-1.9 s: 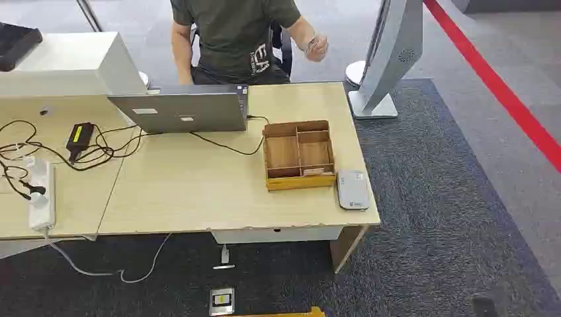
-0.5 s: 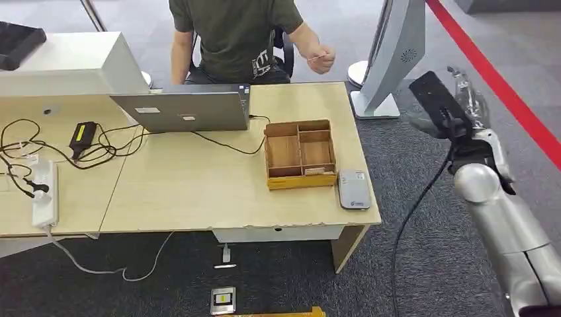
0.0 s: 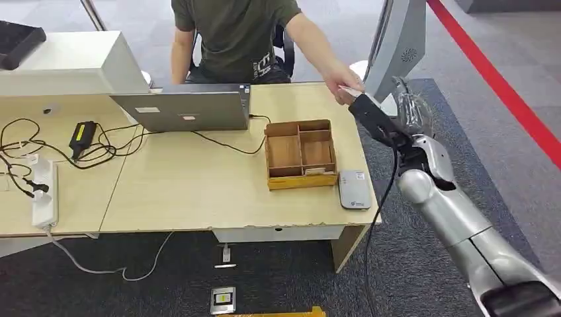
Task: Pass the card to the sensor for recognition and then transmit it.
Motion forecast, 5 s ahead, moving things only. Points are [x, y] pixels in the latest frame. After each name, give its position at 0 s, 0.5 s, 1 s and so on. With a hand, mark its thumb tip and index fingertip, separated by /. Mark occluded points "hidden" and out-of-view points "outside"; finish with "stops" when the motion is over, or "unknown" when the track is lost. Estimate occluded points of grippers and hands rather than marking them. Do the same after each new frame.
white ID card: [351, 91] hidden [378, 112] [377, 117] [372, 136] [360, 161] [353, 175] [359, 170] [356, 180] [356, 180] [341, 143]
robot hand: [375, 120]/[394, 79] [373, 125]/[391, 91] [373, 121]/[374, 110] [373, 124]/[374, 115] [368, 142]/[370, 133] [357, 165]/[357, 156] [350, 177]/[349, 169] [355, 173]/[356, 165] [353, 183]/[354, 175] [353, 184]/[354, 176] [345, 144]/[344, 137]
human hand on the left: outside outside outside outside outside [215, 63]/[208, 64] [214, 71]/[207, 79] [215, 77]/[209, 89] [216, 78]/[210, 89] [214, 74]/[209, 88] [213, 73]/[208, 85]
human hand on the right: [359, 88]/[355, 95] [372, 105]/[366, 113] [375, 109]/[366, 116] [304, 89]/[300, 96] [270, 91]/[272, 102] stops

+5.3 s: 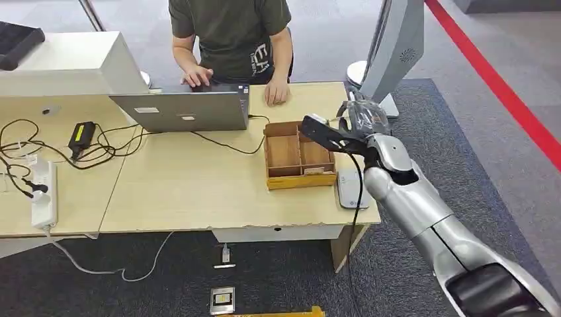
white ID card: [331, 121] [303, 111] [280, 107] [279, 95] [279, 88] [281, 98] stops
robot hand: [340, 120]/[338, 114] [312, 110]/[309, 103] [288, 106]/[284, 99] [288, 116]/[286, 85] [287, 127]/[286, 78] [286, 149]/[288, 104] [309, 175]/[319, 125] [320, 195]/[316, 144] [316, 197]/[302, 152] [317, 191]/[305, 149] [326, 188]/[317, 150]
human hand on the left: [212, 72]/[208, 84] [218, 69]/[217, 80] [225, 68]/[225, 76] [226, 68]/[226, 76] [226, 67]/[227, 75] [226, 67]/[227, 74] [219, 71]/[215, 81] [216, 77]/[210, 88] [216, 79]/[209, 90] [217, 75]/[211, 86] [219, 66]/[216, 75]
human hand on the right: [266, 93]/[268, 104] [273, 93]/[276, 104] [282, 94]/[284, 105] [283, 86]/[286, 97] [283, 81]/[287, 91] [278, 86]/[283, 95] [275, 93]/[281, 103] [274, 98]/[282, 108] stops

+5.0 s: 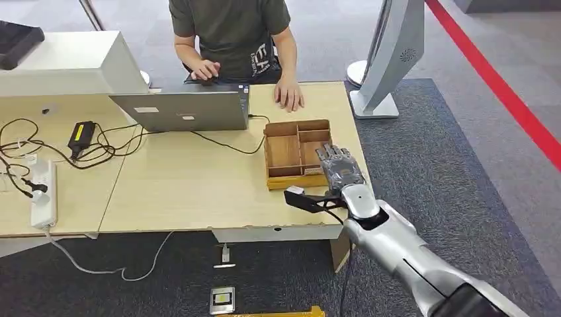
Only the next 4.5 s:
tan card: [315, 172] [315, 172] [315, 172] [315, 172] [315, 170] [316, 168] [314, 146] [311, 112] [305, 98] [296, 98]
robot hand: [326, 188]/[317, 150] [322, 185]/[312, 151] [320, 184]/[311, 151] [319, 180]/[313, 162] [318, 176]/[314, 159] [318, 173]/[315, 152] [317, 150]/[314, 127] [315, 113]/[311, 89] [308, 99]/[303, 74] [298, 100]/[292, 74]
human hand on the left: [219, 66]/[216, 75] [235, 68]/[237, 77] [233, 81]/[231, 88] [231, 82]/[229, 89] [230, 82]/[228, 89] [229, 82]/[227, 89] [227, 83]/[225, 90] [225, 83]/[223, 91] outside outside
human hand on the right: [275, 98]/[282, 108] [276, 95]/[283, 107] [275, 95]/[282, 107] [275, 96]/[282, 107] [274, 96]/[282, 107] [274, 96]/[282, 107] [276, 90]/[285, 101] [279, 80]/[290, 91] [285, 79]/[295, 90] [292, 86]/[300, 96]

